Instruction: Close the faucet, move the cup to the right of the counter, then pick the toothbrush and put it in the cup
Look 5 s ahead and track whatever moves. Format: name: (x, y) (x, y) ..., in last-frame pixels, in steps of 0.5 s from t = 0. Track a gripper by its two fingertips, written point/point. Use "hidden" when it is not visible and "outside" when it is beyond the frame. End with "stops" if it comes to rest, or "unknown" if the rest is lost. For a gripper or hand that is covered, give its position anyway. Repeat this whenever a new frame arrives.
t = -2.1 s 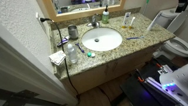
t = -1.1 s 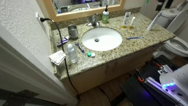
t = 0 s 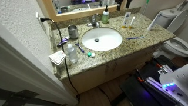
gripper: (126, 8)/(118, 10) (116, 8)/(108, 9) (115, 11)/(108, 12) (112, 13)/(106, 13) (104, 14)/(97, 15) (100, 16)/(93, 17) (98, 16)/(94, 17) (98, 17)/(96, 18) (99, 19)/(96, 21) stops

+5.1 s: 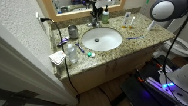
gripper: (99, 19)/(96, 20) (99, 21)/(93, 23) (99, 19)/(92, 22) (98, 20)/(93, 22) (98, 19)/(96, 21) (98, 20)/(96, 21) (98, 20)/(96, 21) (98, 20)/(96, 21) (97, 21)/(94, 23) (97, 19)/(93, 24) (95, 11)/(90, 16)

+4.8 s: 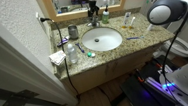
stainless steel cup: (73, 32) (73, 32) (73, 32) (73, 32) (73, 32) (73, 32) (73, 32) (73, 29) (73, 22) (75, 16) (80, 13)
gripper: (97, 15)/(92, 20) (92, 7)/(88, 12) (83, 10)/(81, 16) (74, 12)/(72, 18) (77, 20)/(74, 25) (78, 22)/(74, 27) (78, 25)/(75, 29) (76, 28)/(75, 29) (73, 23)/(73, 23) (81, 10)/(80, 10) (84, 7)/(84, 8)

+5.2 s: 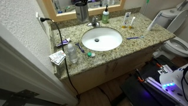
stainless steel cup: (82, 12) (85, 17) (89, 21) (92, 24) (98, 26) (105, 23) (115, 23) (122, 23) (127, 23) (133, 27) (135, 29)
gripper: (86, 7)/(85, 7) (88, 12)/(87, 12) (87, 13)/(86, 13) (93, 20)/(92, 20) (106, 24)/(105, 24) (110, 22)/(109, 22) (122, 22)/(122, 22) (126, 23)/(125, 22) (133, 24)/(133, 23) (139, 27)/(138, 27) (141, 29)/(140, 29)

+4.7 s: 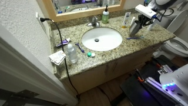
gripper: (140, 28)/(140, 28) (141, 29)/(140, 29) (137, 25)/(136, 25) (136, 27)/(135, 27) (135, 29)/(133, 28) (139, 26)/(135, 21) (145, 26)/(137, 20) (147, 32)/(140, 25) (148, 34)/(141, 27) (148, 35)/(142, 28) (146, 38)/(140, 32)

